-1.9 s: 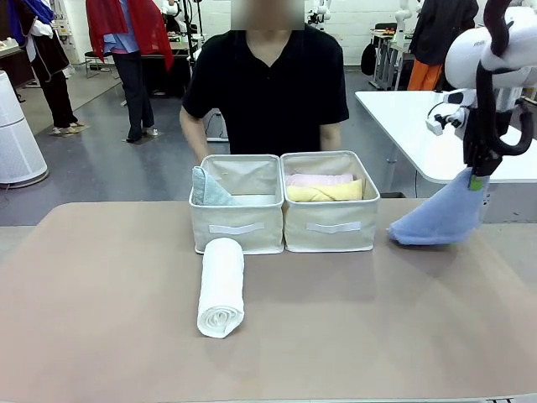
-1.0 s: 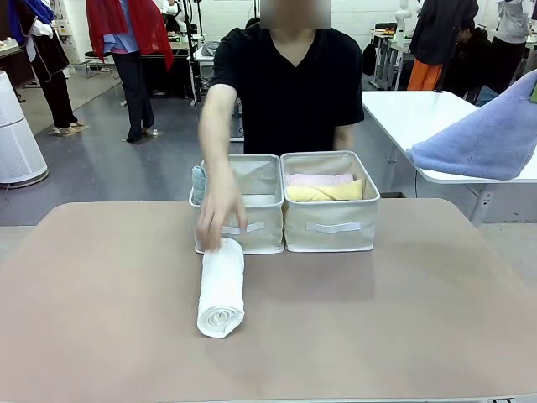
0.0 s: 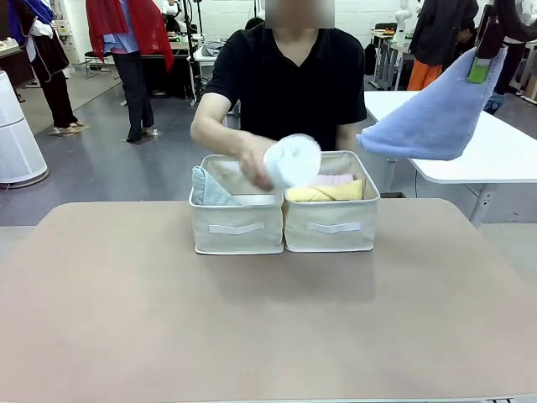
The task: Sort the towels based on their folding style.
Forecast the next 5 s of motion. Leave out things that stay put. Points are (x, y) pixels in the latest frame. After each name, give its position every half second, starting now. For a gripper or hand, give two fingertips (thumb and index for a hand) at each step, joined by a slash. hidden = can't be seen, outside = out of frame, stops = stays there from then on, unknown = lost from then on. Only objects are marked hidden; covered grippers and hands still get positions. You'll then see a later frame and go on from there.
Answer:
blue triangle-folded towel: (439, 115) (477, 118) (514, 120) (535, 122) (525, 120) (477, 107) (457, 104) (396, 100) (325, 109) (277, 123) (263, 128)
white rolled towel: (284, 164) (301, 167) (318, 170) (327, 175) (328, 186) stops
human hand on the left: (284, 148)/(270, 186) (305, 152)/(304, 175) (327, 157)/(339, 164) (340, 163)/(356, 170) (330, 175)/(345, 190) (281, 158)/(283, 171) outside outside outside outside outside
robot's right gripper: (478, 79)/(478, 81) outside outside outside outside (498, 60)/(500, 63) (499, 59)/(500, 62) (453, 60)/(454, 63) (349, 64)/(348, 66) (295, 96)/(294, 99) (291, 97)/(290, 100)

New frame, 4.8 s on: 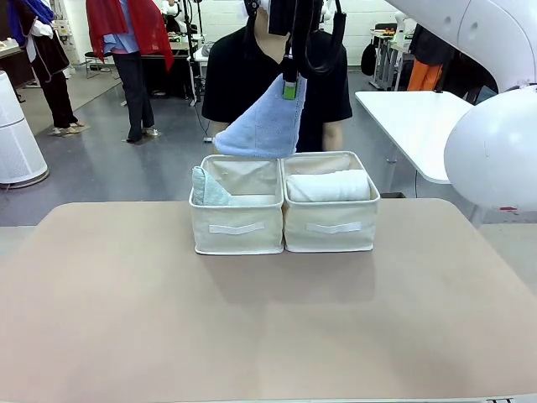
blue triangle-folded towel: (266, 126) (259, 132) (252, 140) (248, 151) (249, 162) (249, 174) (247, 184) (247, 188) stops
robot's right gripper: (290, 95)/(289, 98) (290, 98)/(289, 101) (272, 110)/(271, 113) (268, 123)/(267, 126) (271, 134)/(270, 137) (270, 147)/(269, 150) (267, 159)/(266, 162) (264, 167)/(263, 170) (264, 174)/(263, 177) (265, 169)/(262, 182) (264, 168)/(262, 180)

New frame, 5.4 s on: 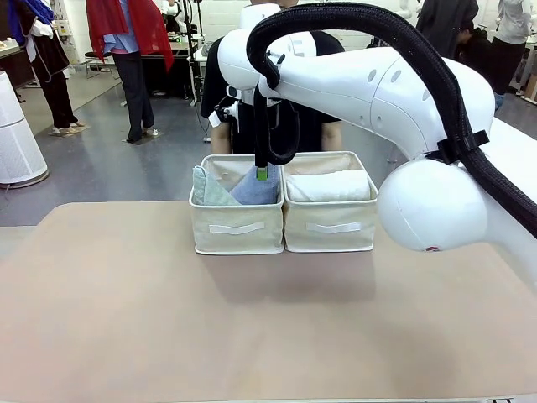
robot's right gripper: (264, 164)/(261, 179) (264, 149)/(261, 164) (294, 75)/(288, 87) (345, 77)/(335, 86) (402, 137)/(390, 152) (405, 143)/(393, 159) (410, 142)/(405, 159) (519, 96)/outside (514, 105)/outside stops

